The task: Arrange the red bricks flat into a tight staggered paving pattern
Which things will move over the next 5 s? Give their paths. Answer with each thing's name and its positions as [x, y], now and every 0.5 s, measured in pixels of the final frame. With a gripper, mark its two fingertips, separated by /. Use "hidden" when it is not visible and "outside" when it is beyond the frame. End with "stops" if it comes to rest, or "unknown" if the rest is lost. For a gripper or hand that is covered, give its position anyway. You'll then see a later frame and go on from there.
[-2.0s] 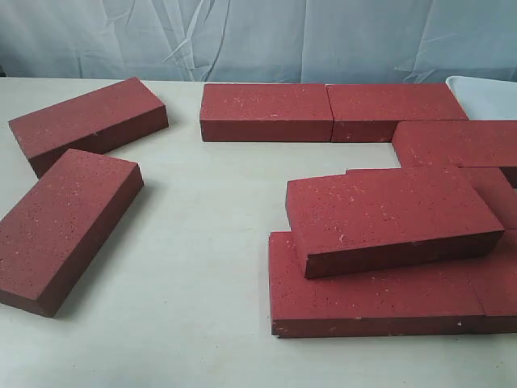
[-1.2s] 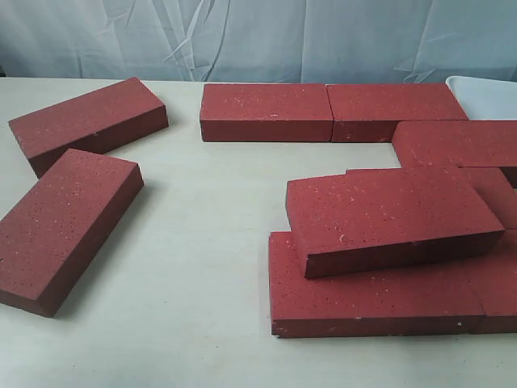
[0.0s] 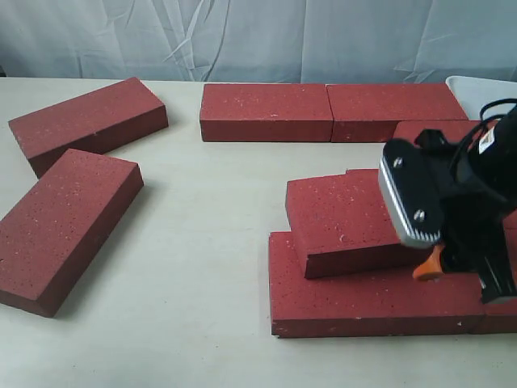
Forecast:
red brick: [386, 218] [386, 218] [384, 212] [379, 175] [347, 135] [291, 130] [269, 139] [247, 149] [249, 150] [266, 150] [266, 156]
robot's right gripper: [419, 274]/[398, 221] [398, 257]/[383, 208] [391, 257]/[379, 215] [392, 205]/[385, 173] [349, 155]/[347, 122] [277, 156]/[273, 128] [244, 169]/[242, 144] [242, 176]/[244, 152] [243, 179]/[244, 156] [257, 178]/[257, 156] [258, 189]/[258, 149]

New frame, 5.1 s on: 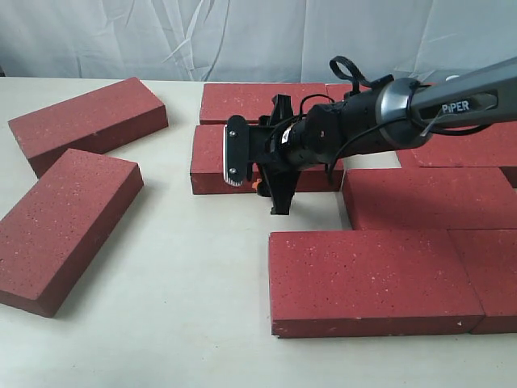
red brick: [267, 157] [267, 157] [267, 157] [267, 157] [267, 155] [267, 154] [267, 154] [272, 154] [290, 154] [315, 154] [329, 154]
robot's right gripper: [257, 189]/[258, 147] [237, 147]/[241, 114] [205, 152]/[205, 152] [236, 190]/[236, 190] [242, 176]/[242, 176] [176, 143]/[176, 143] [163, 150]/[163, 150] [184, 163]/[184, 163] [209, 168]/[209, 168] [236, 167]/[236, 167] [253, 166]/[253, 166]

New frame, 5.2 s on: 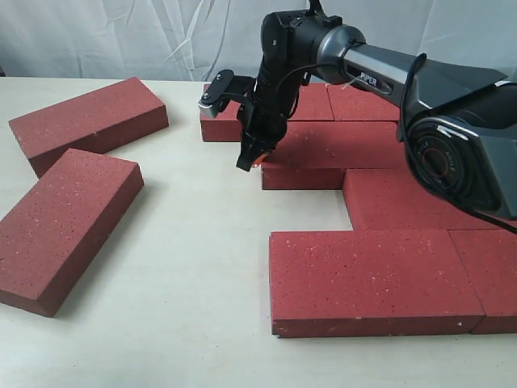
robot's left gripper: outside outside outside outside outside outside outside outside outside outside outside/[23, 184]
robot's right gripper: [255, 166]/[255, 166] [258, 166]/[258, 166] [259, 165]/[259, 165] [246, 149]/[246, 149] [274, 130]/[274, 130] [298, 142]/[298, 142] [379, 87]/[379, 87] [423, 118]/[423, 118] [462, 118]/[462, 118] stops

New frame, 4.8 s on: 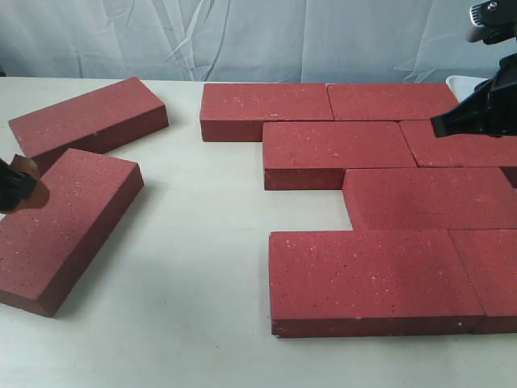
red brick: [57, 227] [57, 227] [57, 227] [73, 228] [93, 209] [110, 176] [127, 157] [147, 194] [163, 218] [168, 226] [170, 226]
robot's left gripper: outside/[40, 197] outside/[16, 200] outside/[27, 209] [27, 206]/[38, 207] [44, 157]/[45, 157] [82, 130]/[82, 131] [113, 116]/[114, 116] [128, 151]/[128, 152] [155, 174]/[155, 175] [156, 152]/[154, 183] [146, 229]/[141, 273]

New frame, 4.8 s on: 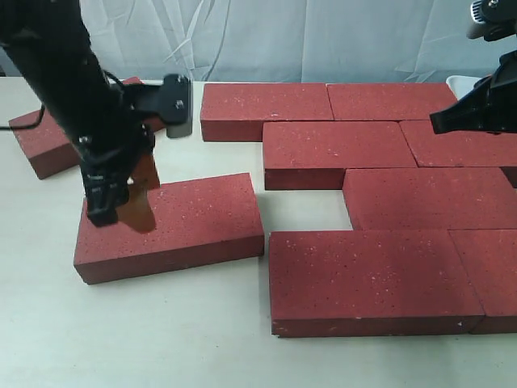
red brick: [170, 226] [170, 226] [171, 219] [173, 217] [174, 215] [175, 213] [186, 212] [198, 210] [247, 208] [270, 209] [272, 210]
robot's left gripper: [149, 187]/[145, 226] [158, 230]/[153, 276] [162, 230]/[160, 248] [164, 222]/[160, 240] [151, 174]/[151, 220] [52, 195]/[53, 195] [72, 239]/[73, 239] [101, 233]/[101, 234] [150, 229]/[150, 230] [187, 228]/[190, 232] [126, 213]/[155, 242]

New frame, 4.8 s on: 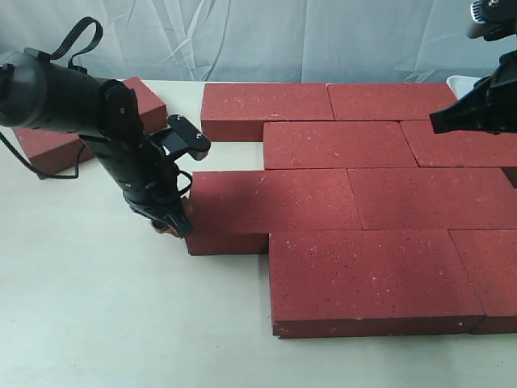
red brick: [89, 124] [89, 124] [89, 124] [89, 123] [89, 122] [87, 121] [88, 121] [89, 120] [64, 100] [77, 124] [113, 117]
robot's left gripper: [161, 211]/[184, 239] [94, 179]/[113, 198] [36, 90]/[72, 119] [81, 122]/[107, 145] [94, 127]/[112, 147] [86, 106]/[105, 126] [92, 116]/[110, 139] [101, 124]/[105, 131] [65, 88]/[70, 96] [82, 131]/[82, 141] [120, 125]/[120, 134]

